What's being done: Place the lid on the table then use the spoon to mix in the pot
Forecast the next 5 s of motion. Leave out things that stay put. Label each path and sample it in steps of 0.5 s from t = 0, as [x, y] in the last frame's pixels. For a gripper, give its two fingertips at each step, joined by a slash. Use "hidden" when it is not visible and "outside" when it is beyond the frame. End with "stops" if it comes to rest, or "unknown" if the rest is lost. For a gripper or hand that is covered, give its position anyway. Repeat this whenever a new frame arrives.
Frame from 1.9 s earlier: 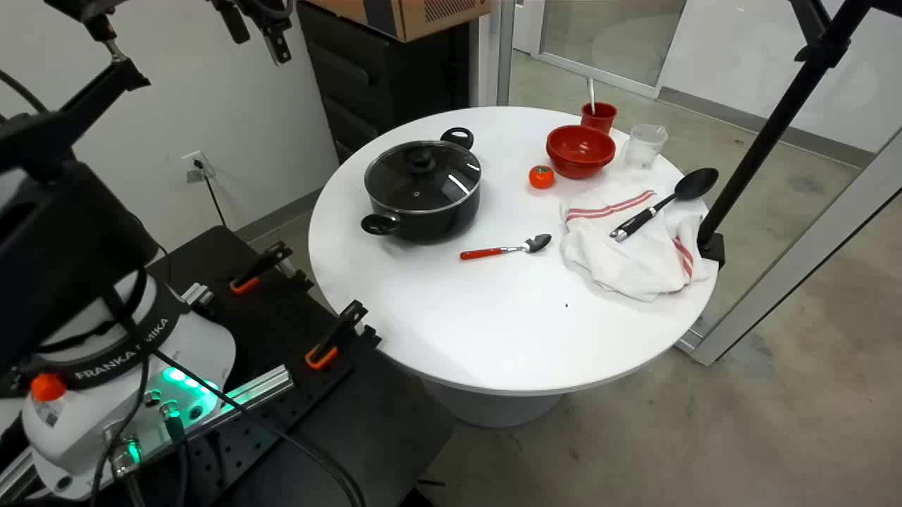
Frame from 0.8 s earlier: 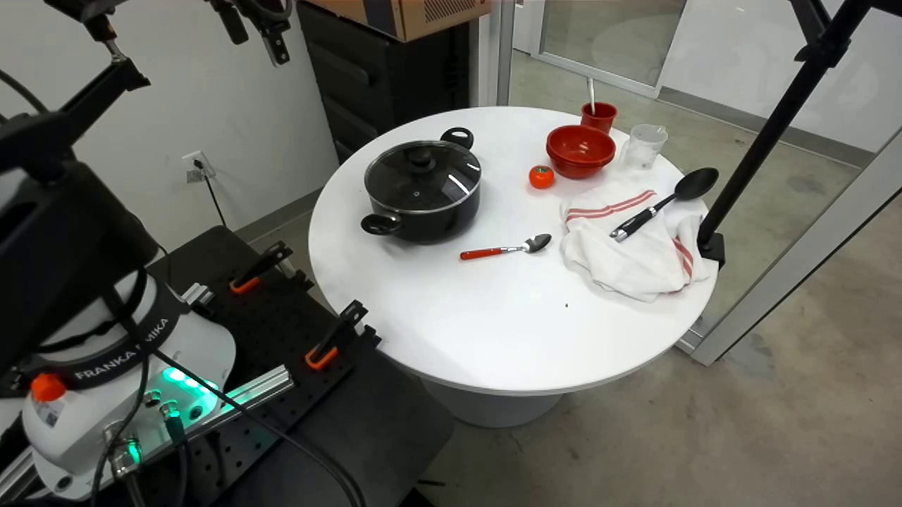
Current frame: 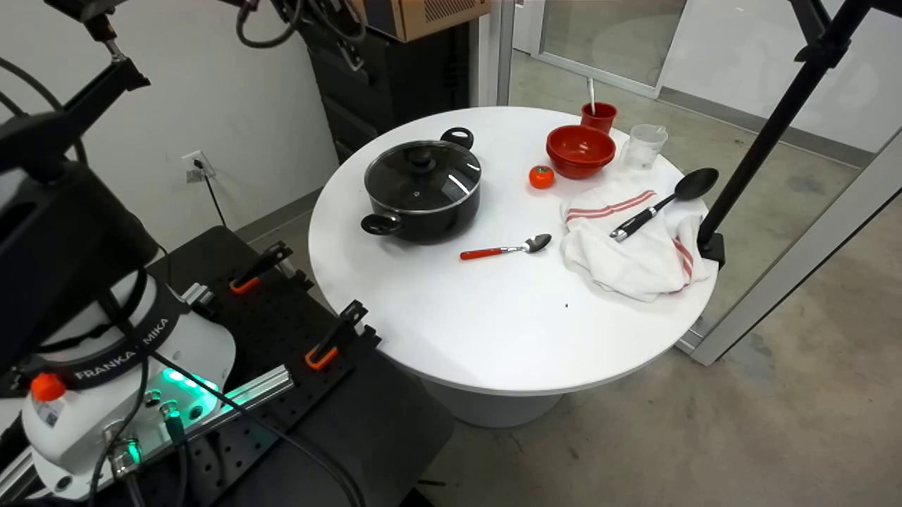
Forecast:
gripper: [359, 65]/[323, 51] [403, 135]/[373, 120] [392, 140]/[365, 122] [391, 139]/[365, 120] [393, 147]/[369, 128] [410, 127]/[383, 109] [436, 131]/[410, 114] [443, 161]/[418, 146] [437, 155]/[413, 142] [439, 135]/[417, 124] [436, 133]/[416, 123]

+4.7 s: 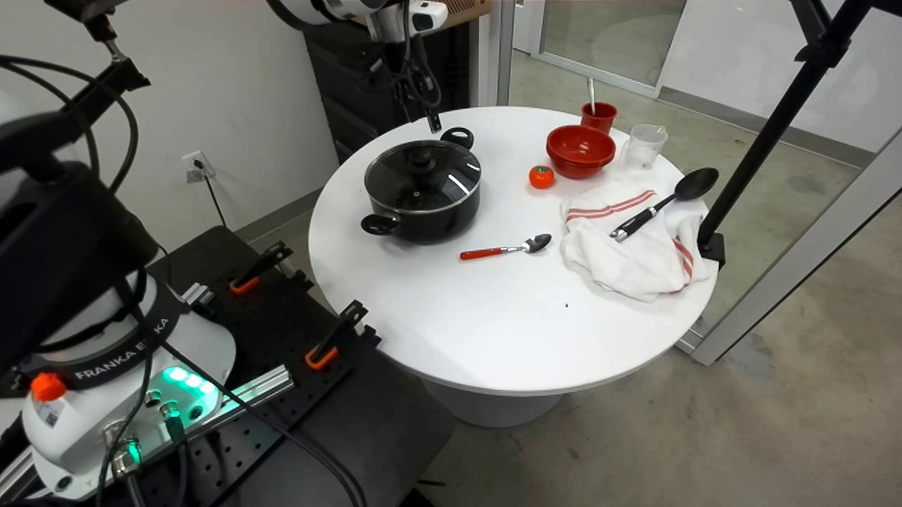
glass lid with black knob: [423, 176] [423, 176] [423, 176] [423, 176] [424, 176] [425, 177] [415, 155] [408, 103] [438, 63] [511, 47] [591, 71]
gripper: [437, 131]/[416, 121] [437, 137]/[417, 127] [431, 150]/[412, 140] [423, 158]/[405, 147] [430, 161]/[412, 149] [430, 165]/[420, 158] [421, 154]/[412, 146] [410, 85]/[400, 76] [435, 47]/[425, 38] [518, 26]/[508, 14] [600, 51]/[588, 37]

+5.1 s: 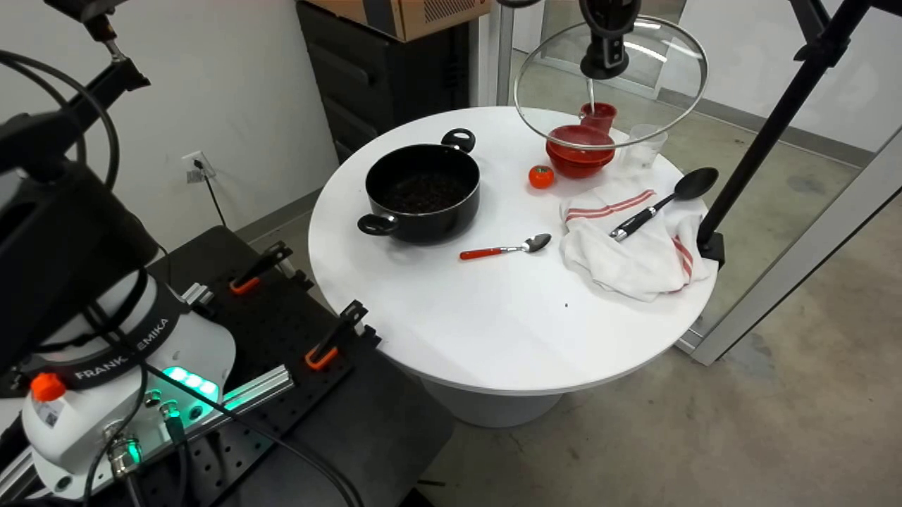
glass lid with black knob: [610, 82] [629, 128] [647, 162] [658, 194] [660, 216] [657, 228] [646, 237] [619, 242] stops
gripper: [616, 65]/[604, 50] [635, 112]/[623, 96] [653, 159]/[641, 142] [665, 183]/[653, 167] [660, 206]/[647, 192] [661, 218]/[648, 205] [651, 227]/[639, 214] [623, 233]/[612, 221] [631, 226]/[614, 206] [619, 186]/[602, 160] [567, 178]/[553, 152]

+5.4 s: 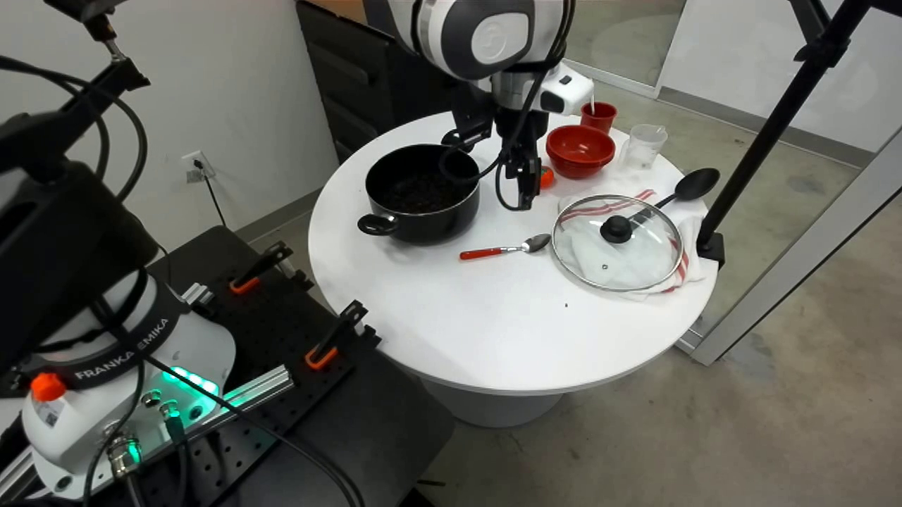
gripper: [526, 208]/[513, 179] [479, 249]/[465, 217] [479, 260]/[463, 227] [468, 262]/[453, 230] [475, 250]/[460, 220] [483, 251]/[470, 221] [483, 257]/[472, 225] [482, 282]/[474, 249] [480, 288]/[472, 255] [468, 275]/[461, 244] [472, 260]/[467, 229]

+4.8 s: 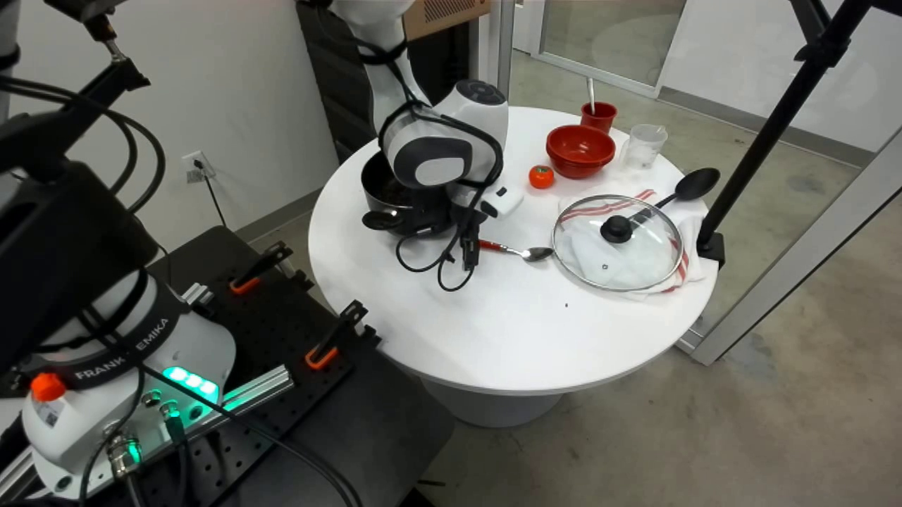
red-handled metal spoon: [509, 249] [509, 249] [509, 249] [509, 249] [509, 249] [510, 248] [508, 217] [506, 170] [503, 124] [393, 114] [314, 113]
gripper: [468, 268]/[462, 237] [480, 247]/[479, 215] [479, 251]/[485, 219] [477, 250]/[482, 232] [474, 253]/[483, 227] [478, 250]/[482, 237] [476, 239]/[478, 233] [483, 179]/[485, 173] [470, 123]/[472, 116] [365, 108]/[366, 102] [287, 111]/[287, 105]

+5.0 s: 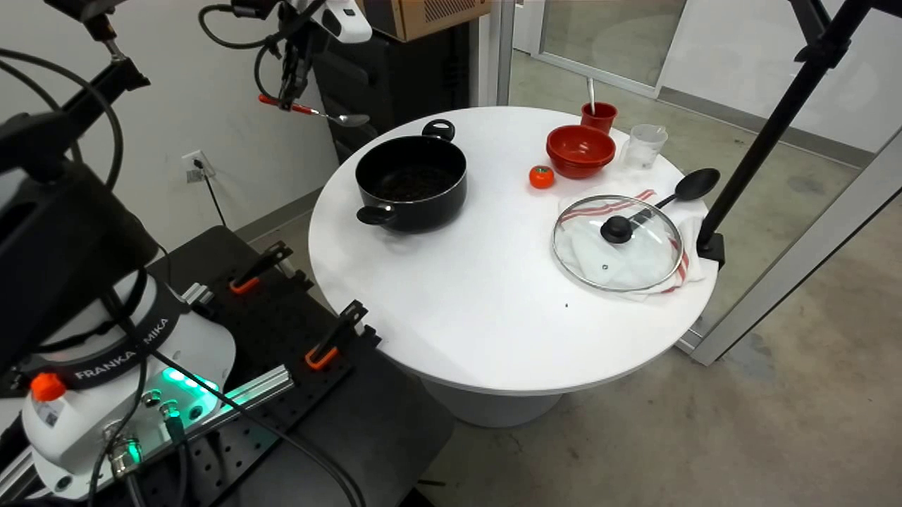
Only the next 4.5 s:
red-handled metal spoon: [314, 113] [324, 112] [327, 108] [351, 87] [376, 65] [399, 45] [413, 48] [430, 77] [446, 129] [428, 166]
gripper: [287, 111]/[287, 105] [302, 108]/[301, 104] [305, 99]/[304, 96] [327, 70]/[325, 68] [369, 49]/[366, 47] [384, 44]/[380, 43] [398, 49]/[394, 47] [419, 75]/[413, 74] [440, 127]/[431, 127] [421, 163]/[410, 164]

